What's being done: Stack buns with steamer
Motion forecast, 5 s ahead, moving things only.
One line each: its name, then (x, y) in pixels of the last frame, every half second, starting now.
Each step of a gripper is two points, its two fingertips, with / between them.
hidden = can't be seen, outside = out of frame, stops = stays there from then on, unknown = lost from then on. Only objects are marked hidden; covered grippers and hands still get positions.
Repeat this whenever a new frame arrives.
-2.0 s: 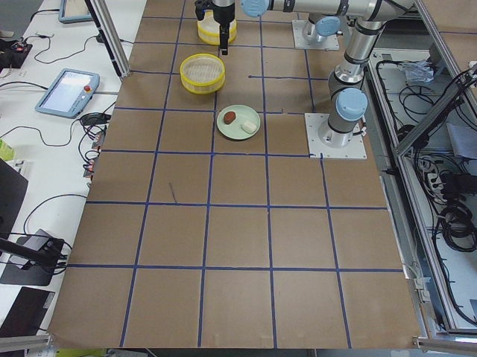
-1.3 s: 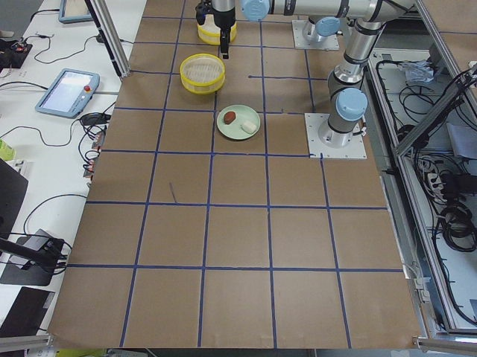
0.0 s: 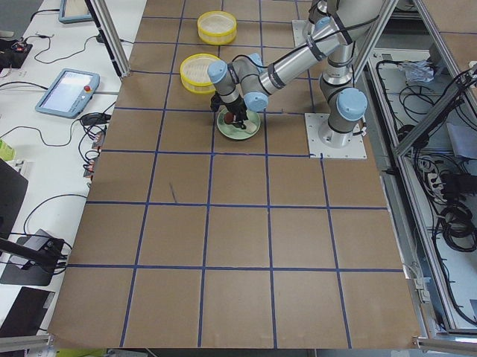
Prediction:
white bun: (249, 127) (244, 121) (223, 87) (213, 72) (206, 62) hidden hidden hidden hidden (192, 72) hidden
brown bun: (230, 117) (230, 117) (230, 117) (230, 117) (230, 117) (230, 117) (230, 117) (228, 117) (226, 116) (223, 111) (216, 96)
yellow steamer basket: (217, 28) (217, 28) (217, 28) (217, 28) (217, 28) (217, 28) (217, 28) (213, 25) (208, 22) (204, 23) (201, 34)
right gripper: (244, 129)/(243, 123) (238, 122)/(237, 116) (216, 89)/(216, 84) (207, 72)/(207, 67) (202, 65)/(202, 60) (209, 88)/(209, 83) (216, 111)/(216, 105) (220, 115)/(219, 109) (224, 117)/(223, 112) (223, 114)/(222, 109) (217, 99)/(216, 94)
left gripper: outside outside outside outside outside outside (218, 16)/(218, 12) (214, 13)/(213, 9) (209, 10)/(209, 6) (205, 10)/(205, 7) (205, 19)/(205, 16)

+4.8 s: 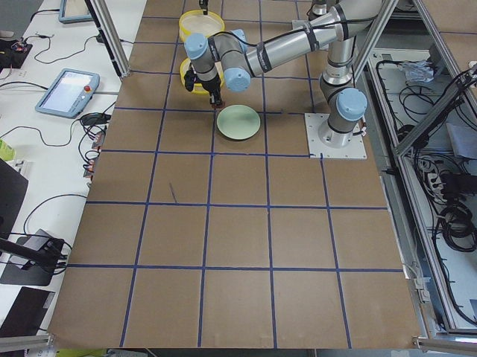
brown bun: (218, 103) (213, 88) (209, 73) (204, 59) (203, 56) stops
yellow steamer basket: (201, 28) (202, 40) (202, 52) (203, 62) stops
right gripper: (218, 106)/(218, 101) (215, 91)/(215, 86) (212, 75)/(211, 71) (209, 61)/(209, 57) (208, 58)/(208, 54) (207, 55)/(207, 50) (208, 56)/(207, 51) (209, 57)/(207, 52) (209, 59)/(208, 53) (214, 56)/(213, 51) (220, 53)/(219, 48)
left gripper: (205, 14)/(205, 11) (205, 26)/(205, 23) (205, 37)/(205, 34) (205, 47)/(205, 45) (205, 47)/(205, 44) (204, 46)/(204, 43) outside outside outside outside outside

